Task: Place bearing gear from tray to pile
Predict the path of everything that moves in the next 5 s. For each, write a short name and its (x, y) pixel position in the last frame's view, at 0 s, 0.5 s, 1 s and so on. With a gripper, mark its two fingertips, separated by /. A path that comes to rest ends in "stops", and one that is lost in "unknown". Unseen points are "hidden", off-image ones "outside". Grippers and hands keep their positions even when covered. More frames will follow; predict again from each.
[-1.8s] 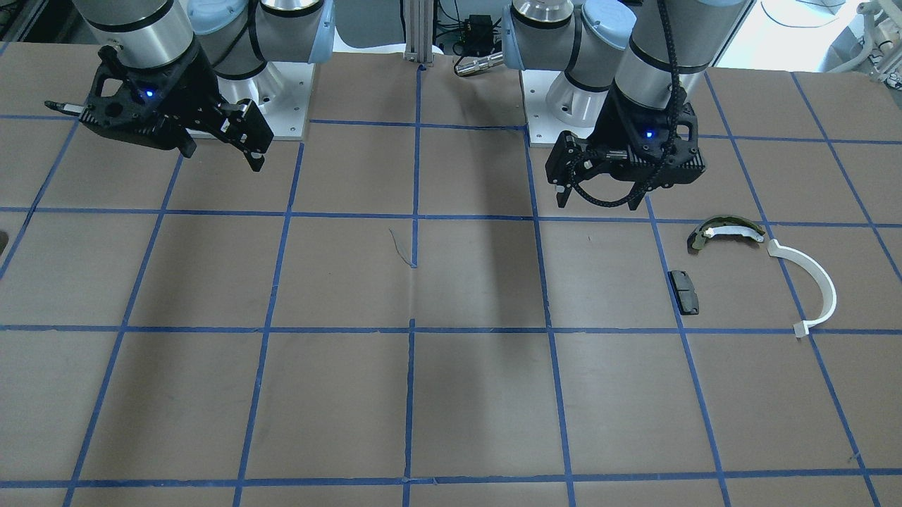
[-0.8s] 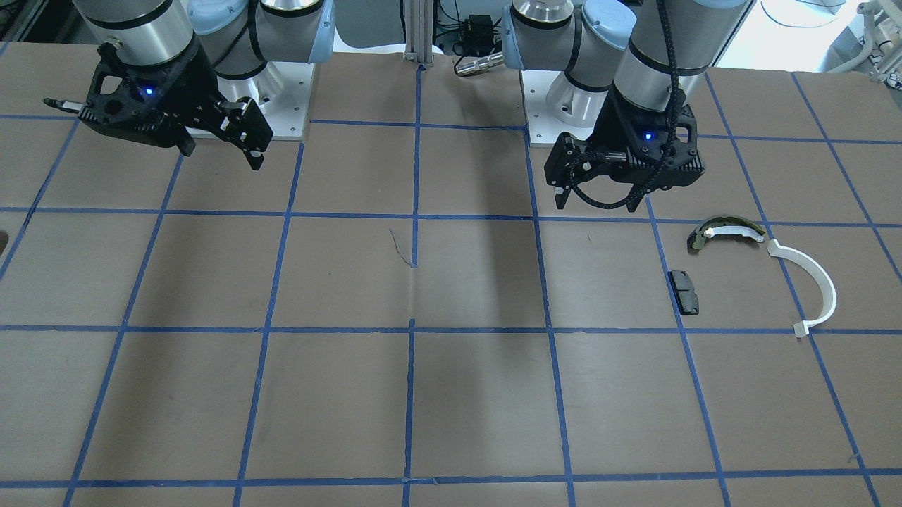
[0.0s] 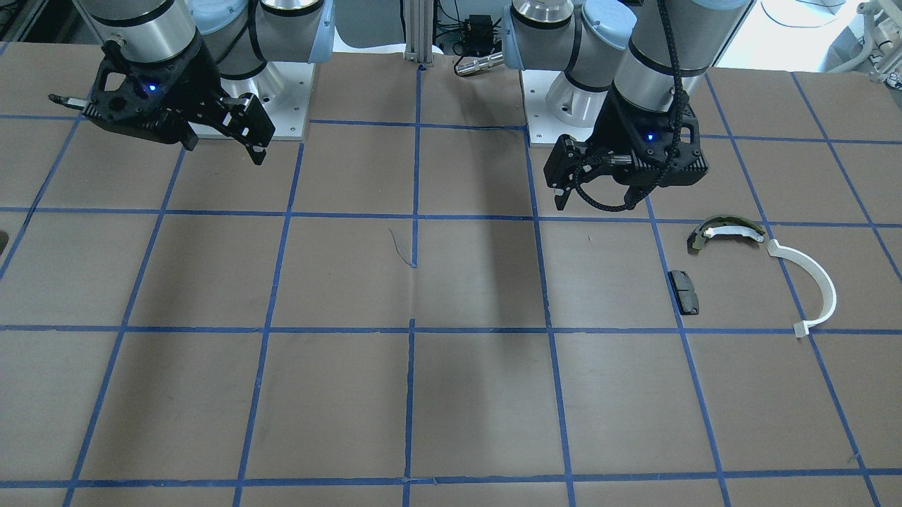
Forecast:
robot's right gripper: (259, 160)/(197, 147) (257, 161)/(194, 147) (254, 162)/(191, 148) (206, 163)/(140, 153) (114, 156)/(42, 155) outside outside outside outside outside outside

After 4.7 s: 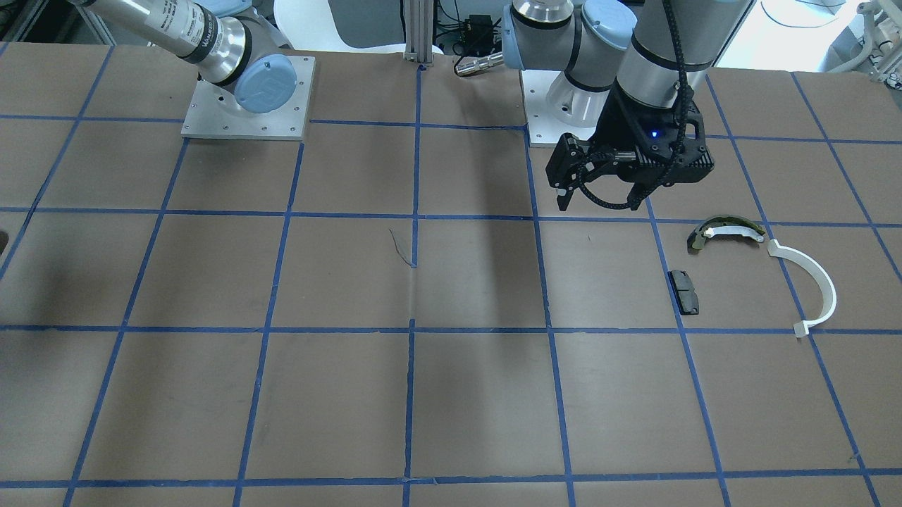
robot's right gripper: outside outside outside outside outside outside (46, 293)/(37, 299) (243, 308)/(234, 312) (356, 304)/(348, 307) (408, 289)/(401, 292) (427, 281)/(420, 284)

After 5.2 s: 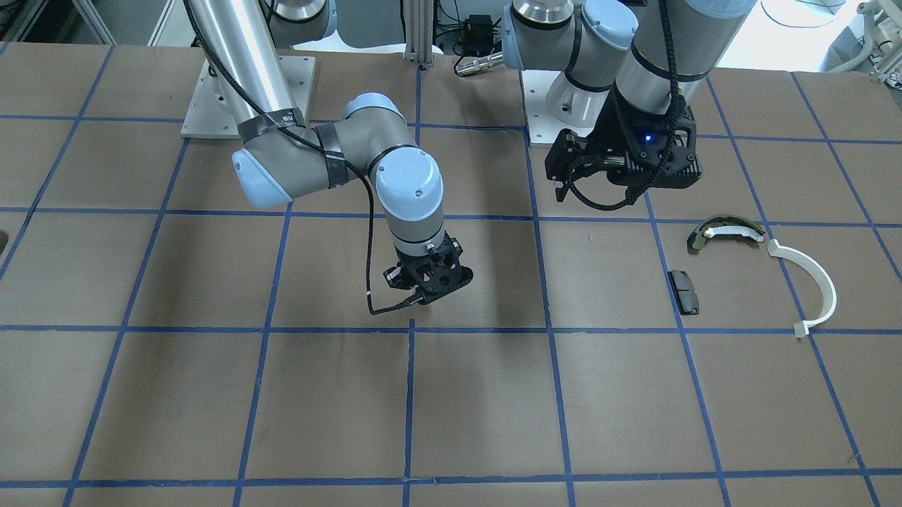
robot's left gripper: (624, 201)/(561, 198) (625, 202)/(561, 199) (606, 208)/(544, 208) (520, 255)/(462, 260) (459, 291)/(406, 298) (443, 304)/(391, 311) (441, 301)/(392, 307) (441, 292)/(394, 299) (434, 293)/(398, 299) (422, 296)/(410, 298) (463, 306)/(450, 308)
robot's right gripper: (431, 282)/(423, 286) (441, 280)/(412, 295) (380, 292)/(326, 307) (231, 281)/(172, 280) (84, 261)/(28, 258) outside outside outside outside outside outside

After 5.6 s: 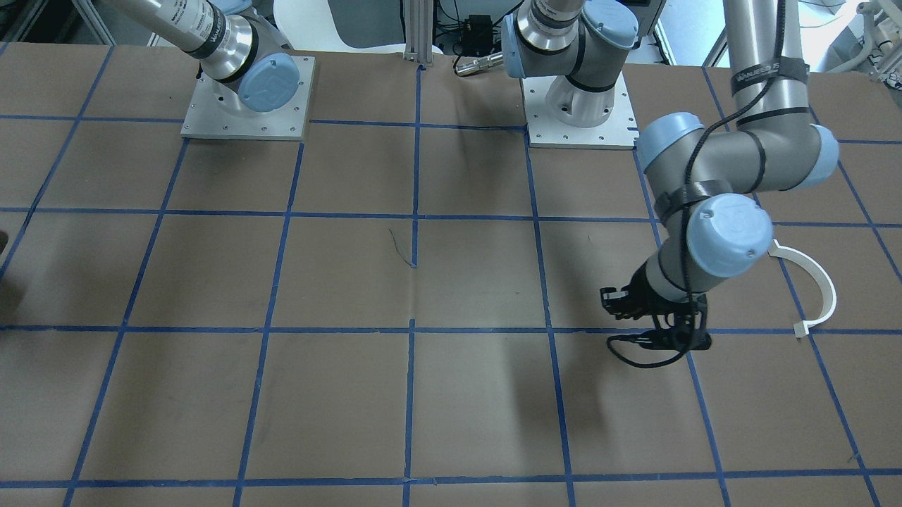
robot's left gripper: (629, 314)/(615, 314) (723, 286)/(711, 285) (745, 284)/(728, 283) (755, 283)/(708, 278) (701, 271)/(640, 272) (637, 231)/(568, 230) (632, 221)/(562, 220) (632, 222)/(562, 220) (607, 231)/(539, 230) (494, 271)/(435, 274) (451, 288)/(399, 292)
robot's right gripper: outside outside (78, 299)/(64, 298) (265, 309)/(252, 305) (388, 302)/(376, 299) (424, 290)/(412, 287) (431, 281)/(419, 278) (440, 287)/(401, 277) (365, 293)/(318, 281) (258, 247)/(204, 233) (215, 207)/(153, 190)

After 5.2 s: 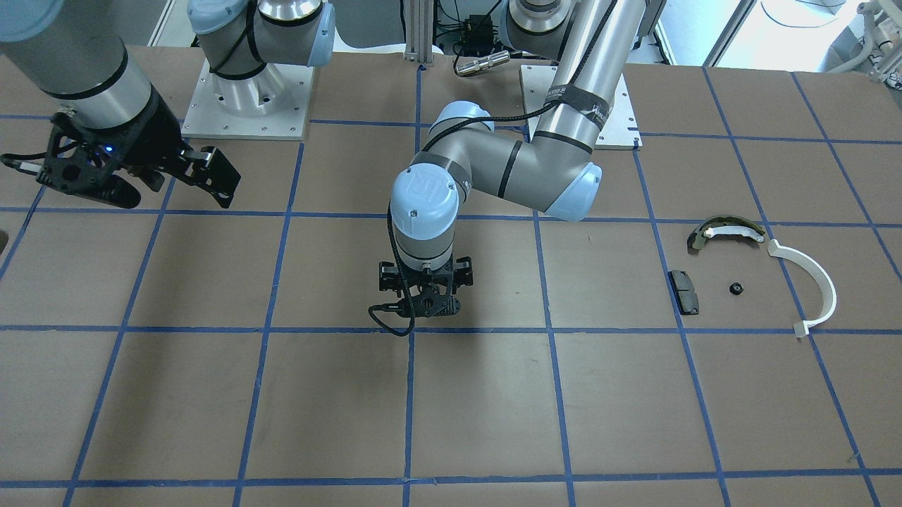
robot's left gripper: (450, 288)/(400, 291) (452, 286)/(407, 289) (448, 285)/(413, 287) (435, 287)/(423, 287) (464, 282)/(451, 283) (582, 279)/(569, 281) (693, 288)/(682, 289) (725, 287)/(714, 286) (735, 286)/(713, 286) (746, 280)/(693, 282) (669, 257)/(602, 261)
robot's right gripper: (225, 202)/(162, 187) (265, 191)/(200, 181) (254, 182)/(187, 171) (249, 180)/(183, 168) (232, 185)/(167, 171) (228, 184)/(163, 169) (228, 183)/(163, 169) stops

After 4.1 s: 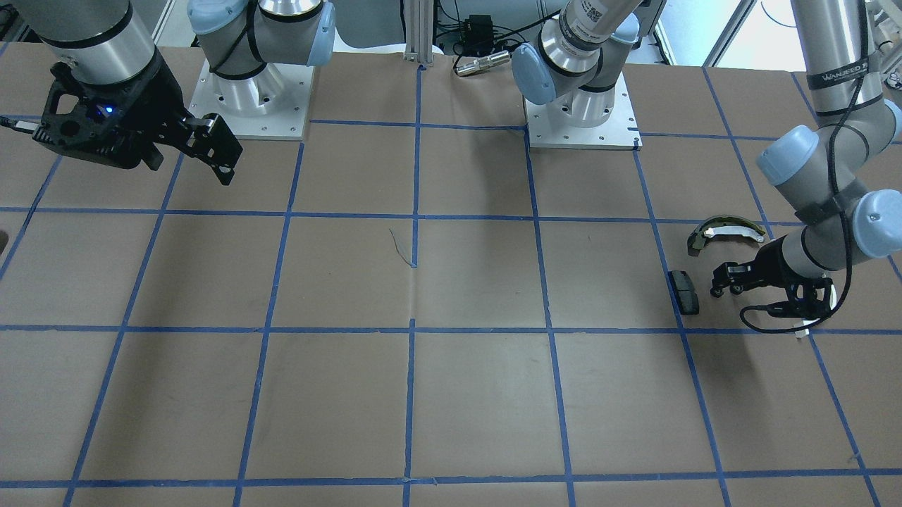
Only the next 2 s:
robot's left gripper: (744, 286)/(712, 286) (734, 276)/(678, 280) (655, 252)/(587, 254) (640, 227)/(569, 226) (638, 208)/(569, 208)

